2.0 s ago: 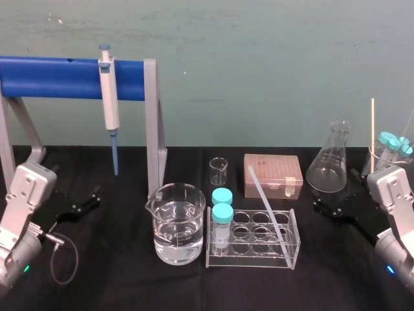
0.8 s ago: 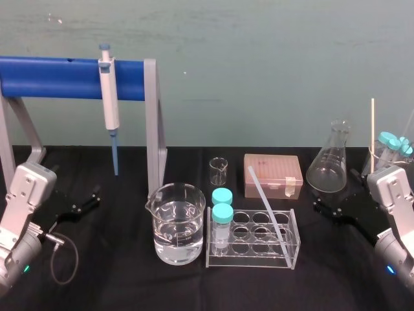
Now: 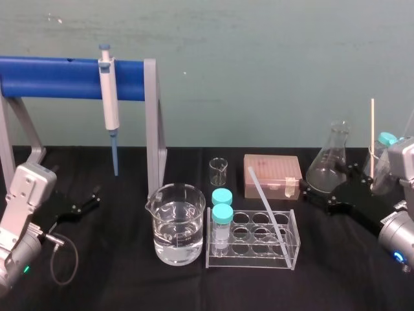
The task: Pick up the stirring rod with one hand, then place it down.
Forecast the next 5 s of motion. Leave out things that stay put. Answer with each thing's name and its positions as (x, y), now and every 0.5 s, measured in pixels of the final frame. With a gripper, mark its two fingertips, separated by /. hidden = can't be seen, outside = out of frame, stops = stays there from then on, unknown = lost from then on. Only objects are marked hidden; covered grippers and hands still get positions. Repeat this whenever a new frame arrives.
translucent white stirring rod: (270, 216) (270, 216) (270, 216) (270, 216) (270, 216) (270, 216) (271, 211) (278, 185) (293, 160) (302, 125) (304, 113)
robot's right gripper: (298, 181)/(332, 164) (268, 199)/(295, 178) (247, 205)/(272, 182) (240, 205)/(265, 183) (244, 201)/(261, 185) (252, 196)/(257, 191) (255, 189)/(257, 187) (269, 166)/(271, 163) (293, 123)/(296, 121) (303, 86)/(306, 84) (300, 89)/(303, 87)

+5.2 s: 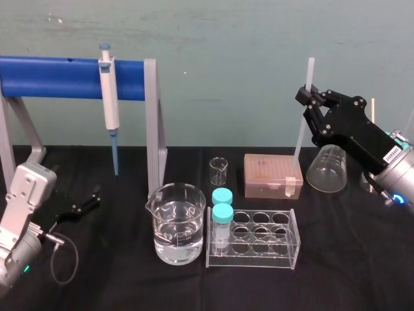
translucent white stirring rod: (303, 114) (302, 117) (301, 119) (300, 120) (299, 134) (297, 158) (294, 181) (288, 186) (284, 201) (282, 208) (278, 210)
robot's right gripper: (299, 90)/(302, 88) (297, 93)/(300, 91) (296, 95)/(299, 93) (296, 96)/(299, 94) (295, 97)/(298, 95) (290, 124)/(293, 122) (288, 159)/(290, 156) (282, 163)/(284, 161) (276, 181)/(278, 179) (274, 188)/(276, 186) (271, 188)/(277, 183)

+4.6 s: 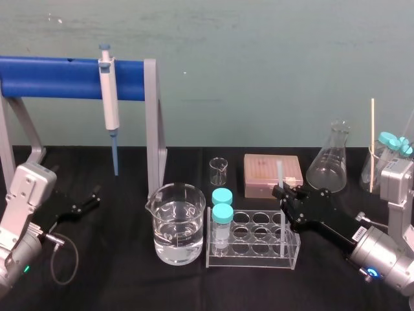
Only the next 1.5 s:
translucent white stirring rod: (282, 209) (277, 211) (273, 214) (270, 218)
robot's right gripper: (274, 188)/(276, 186) (269, 189)/(278, 182) (262, 193)/(283, 176) (305, 155)/(339, 143)

